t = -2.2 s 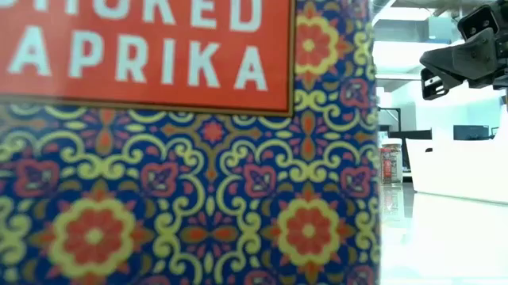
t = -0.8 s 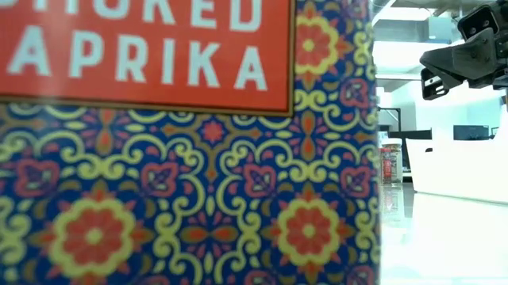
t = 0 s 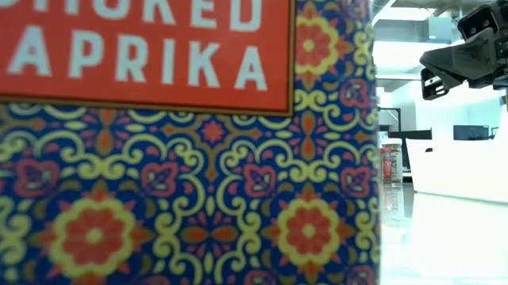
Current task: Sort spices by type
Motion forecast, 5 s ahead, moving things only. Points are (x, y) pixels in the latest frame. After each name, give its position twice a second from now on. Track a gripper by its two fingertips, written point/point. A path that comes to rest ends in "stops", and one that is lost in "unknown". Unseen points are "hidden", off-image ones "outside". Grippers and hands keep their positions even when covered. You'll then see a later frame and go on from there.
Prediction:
patterned smoked paprika tin: (376, 165) (376, 165) (376, 165) (376, 165) (376, 165) (376, 165) (376, 165) (376, 165) (376, 165) (376, 165) (382, 155)
robot's right gripper: (421, 62)/(418, 64) (421, 62)/(418, 64) (416, 63)/(414, 65) (416, 64)/(413, 65) (408, 54)/(407, 55) (381, 68)/(382, 70) (381, 84)/(393, 93) (359, 101)/(379, 111) (351, 121)/(366, 122) (360, 146)/(374, 144) (368, 156)/(379, 153)

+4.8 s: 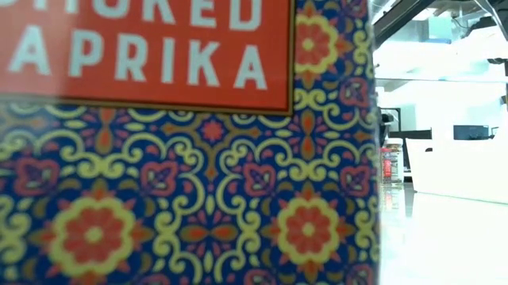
patterned smoked paprika tin: (376, 165) (392, 133) (408, 100) (432, 79) (478, 105) (471, 146) hidden hidden hidden hidden hidden
robot's right gripper: (367, 155)/(379, 152) (371, 154)/(380, 152) (372, 113)/(378, 114) (444, 52)/(435, 59) (489, 89)/(469, 92) (494, 130)/(474, 126) (486, 139)/(471, 134) (489, 129)/(480, 128) (489, 131)/(489, 130) (491, 130)/(502, 131) (471, 126)/(493, 132)

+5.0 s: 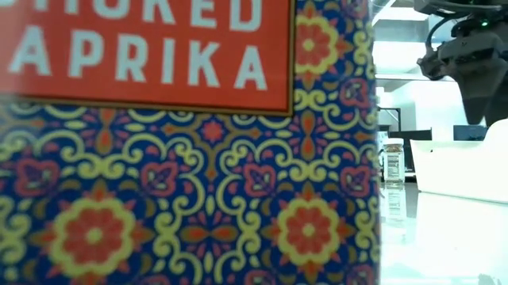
spice jar with red lid: hidden hidden hidden hidden hidden (462, 125) (435, 104) (402, 78) (379, 47) (365, 19) (357, 18)
robot's left gripper: (144, 91)/(136, 82) (144, 91)/(136, 82) (144, 91)/(136, 82) (144, 91)/(136, 82) (144, 91)/(136, 82) (144, 91)/(136, 81) (146, 80)/(140, 65) (161, 68)/(162, 50) (252, 23)/(259, 6) (328, 6)/outside (331, 1)/outside
robot's right gripper: (471, 126)/(493, 132) (477, 145)/(499, 148) (469, 160)/(486, 157) (472, 178)/(487, 169) (469, 179)/(482, 171) (466, 146)/(483, 144) (428, 60)/(451, 74) (385, 63)/(405, 67) (370, 38)/(388, 44) (356, 9)/(372, 19) (351, 13)/(368, 22)

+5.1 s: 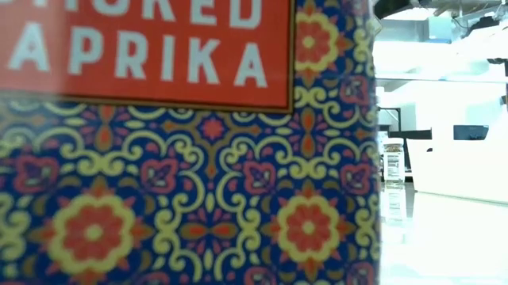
robot's left gripper: (329, 7)/outside (324, 11)/outside (324, 13)/outside (326, 12)/outside (321, 13)/outside (320, 32)/(329, 26) (321, 31)/(324, 33) (317, 35)/(319, 38) (317, 35)/(320, 38) (322, 28)/(325, 30) (323, 28)/(326, 29)
robot's right gripper: (345, 10)/(363, 19) (326, 5)/(344, 12) (325, 6)/(344, 13) (326, 4)/(346, 12) outside/(356, 7) (397, 2)/(393, 12) (338, 15)/(335, 14) (328, 35)/(320, 30) (324, 36)/(320, 30) (326, 36)/(320, 33) (328, 38)/(322, 35)

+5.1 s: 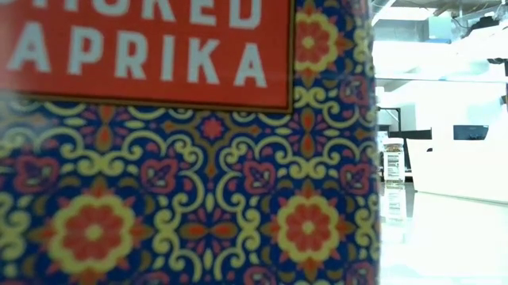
patterned smoked paprika tin: hidden hidden hidden (424, 25) (483, 78) (484, 123) (482, 141) (480, 158) (482, 160) stops
robot's left gripper: (323, 28)/(327, 28) (322, 27)/(329, 26) (321, 22)/(332, 14) (315, 6)/outside (283, 18)/outside (273, 22)/outside stops
robot's right gripper: (328, 38)/(322, 35) (352, 45)/(344, 42) (421, 6)/(409, 12) (449, 5)/(431, 14) outside/(481, 67) outside/(480, 102) outside/(479, 129) (503, 143)/(475, 138) outside/(480, 142) outside/(480, 143) outside/(480, 142)

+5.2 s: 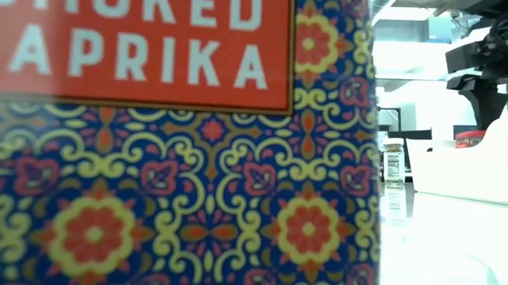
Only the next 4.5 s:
robot's left gripper: (273, 22)/outside (273, 21)/outside (273, 21)/outside (270, 29)/(284, 5) stops
robot's right gripper: outside/(482, 137) outside/(483, 136) outside/(471, 101) outside/(492, 114) outside outside outside outside outside outside

